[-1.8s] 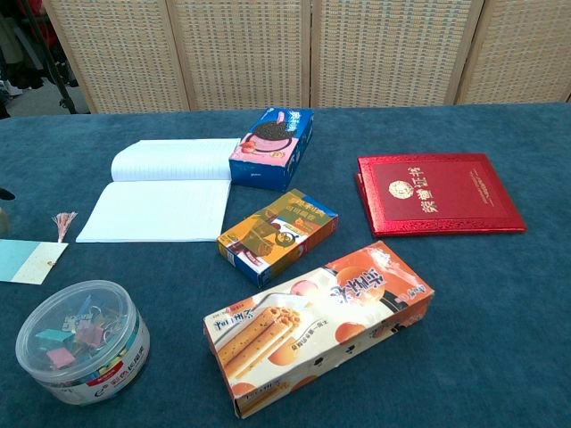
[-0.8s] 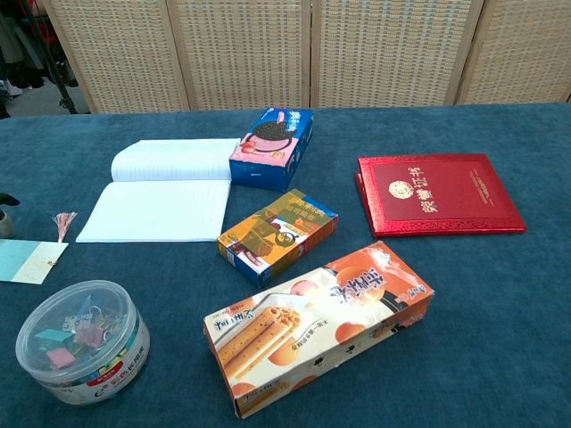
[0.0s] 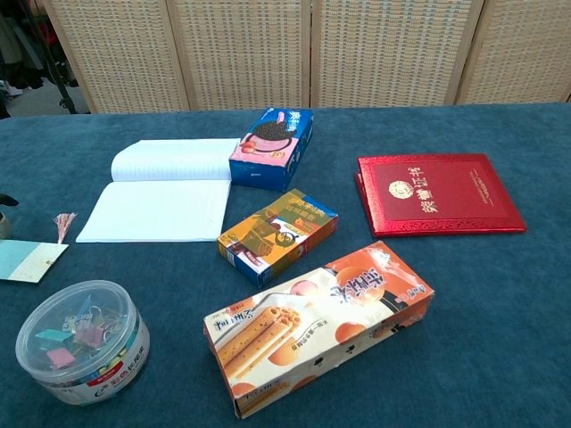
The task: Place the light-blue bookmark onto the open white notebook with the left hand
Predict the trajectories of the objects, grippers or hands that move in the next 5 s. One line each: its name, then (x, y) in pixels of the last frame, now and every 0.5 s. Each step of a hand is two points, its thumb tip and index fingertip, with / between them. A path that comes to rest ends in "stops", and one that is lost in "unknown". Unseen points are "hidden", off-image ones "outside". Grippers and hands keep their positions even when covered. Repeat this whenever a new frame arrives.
light-blue bookmark with pink tassel: (26, 260) (28, 234) (40, 199) (91, 173) (148, 157) (166, 149) (172, 152) (159, 173) (149, 185) stops
left robot hand: (0, 278)/(7, 239) (0, 252)/(12, 213) (11, 219)/(41, 180) (68, 193)/(104, 157) (128, 176)/(158, 142) (147, 166)/(174, 133) (154, 171)/(180, 138) (142, 190)/(169, 159) (133, 201)/(159, 171) (135, 202)/(160, 172) (138, 201)/(162, 171)

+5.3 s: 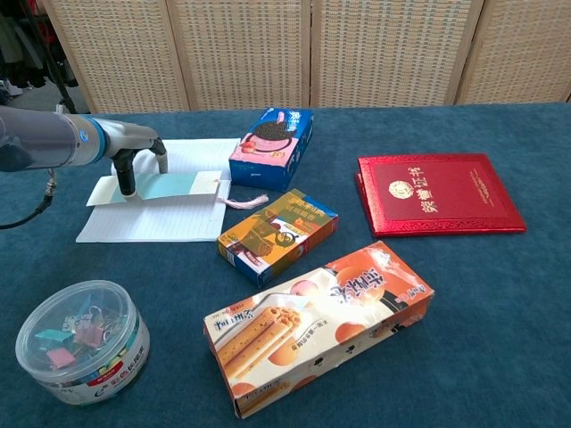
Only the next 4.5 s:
left robot hand: (140, 202)/(164, 173) (145, 202)/(167, 172) (148, 199)/(179, 154) (121, 210)/(166, 158) (83, 230)/(136, 181) (78, 243)/(129, 196) (84, 244)/(134, 198) (86, 242)/(135, 196) (76, 223)/(124, 167) (60, 192)/(107, 122)

